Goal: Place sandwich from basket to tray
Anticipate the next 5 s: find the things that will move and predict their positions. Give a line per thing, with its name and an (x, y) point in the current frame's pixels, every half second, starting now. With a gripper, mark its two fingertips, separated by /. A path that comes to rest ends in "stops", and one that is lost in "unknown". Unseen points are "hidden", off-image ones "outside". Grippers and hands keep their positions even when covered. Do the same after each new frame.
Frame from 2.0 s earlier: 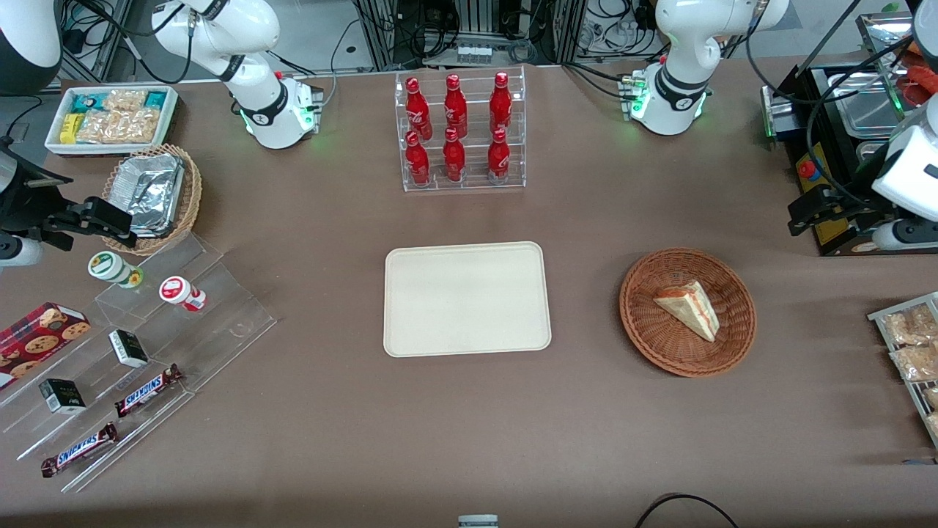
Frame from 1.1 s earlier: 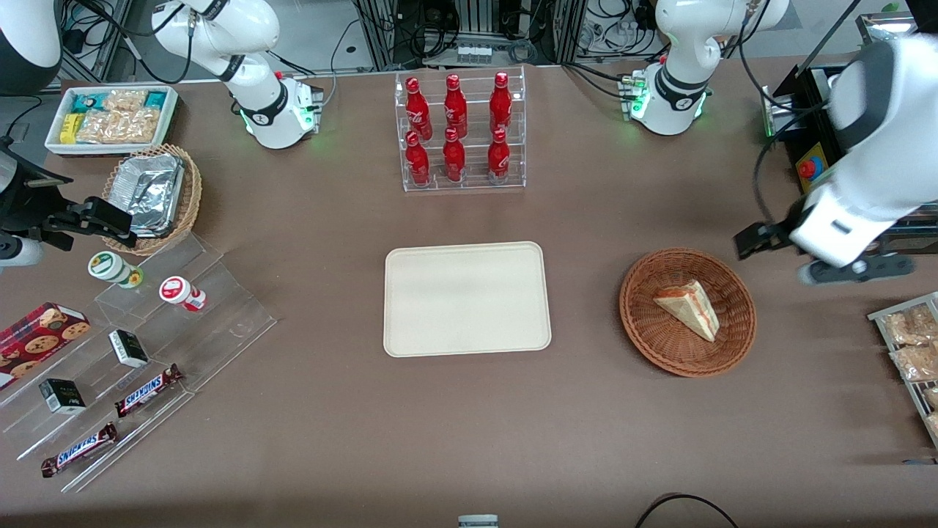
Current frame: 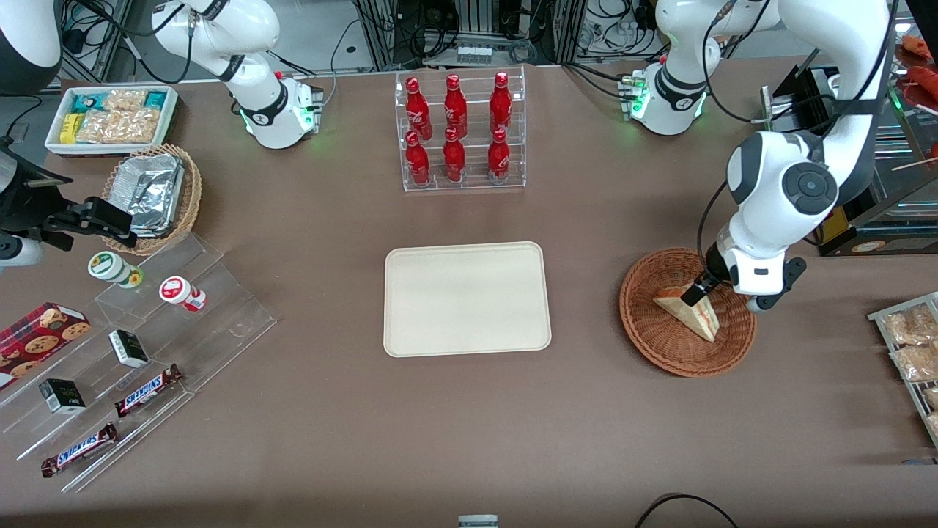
triangular sandwich: (690, 308) (690, 308) (690, 308) (690, 308) (696, 307) (706, 304) (620, 287) (531, 282) (503, 283) (481, 284) (470, 287)
gripper: (687, 300)/(713, 273) (680, 306)/(705, 278) (681, 313)/(705, 286) (679, 312)/(699, 289) (688, 307)/(696, 298) (703, 297)/(711, 289) (606, 265)/(618, 260) (526, 265)/(533, 263) (491, 257)/(498, 256) (471, 266)/(478, 265) (467, 269)/(473, 269)

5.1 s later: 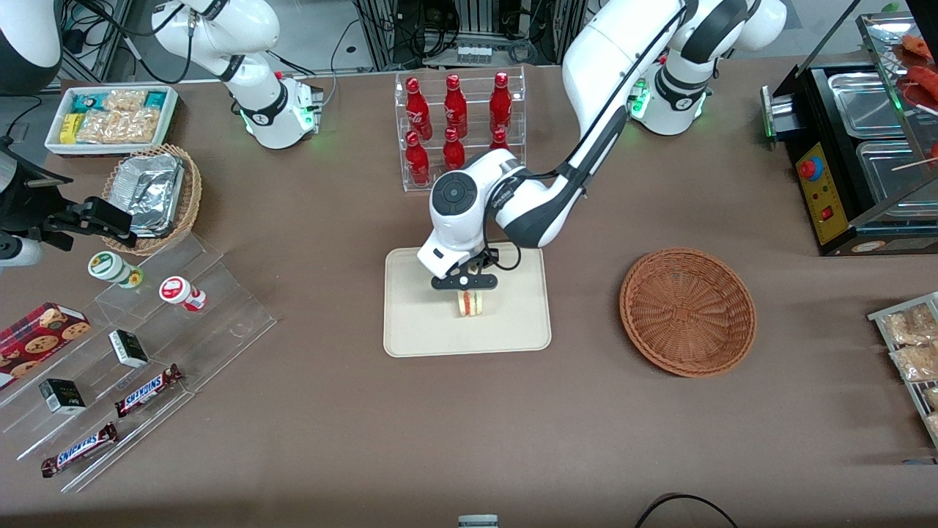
gripper: (466, 270)/(472, 270) (464, 277)/(471, 277) (451, 281)/(477, 280) (452, 274)/(495, 270) (510, 287)/(556, 275) (601, 274)/(651, 260) (707, 239)/(762, 232) (787, 222)/(845, 218) (790, 218)/(848, 214) (801, 215)/(859, 211) (807, 214)/(869, 210)

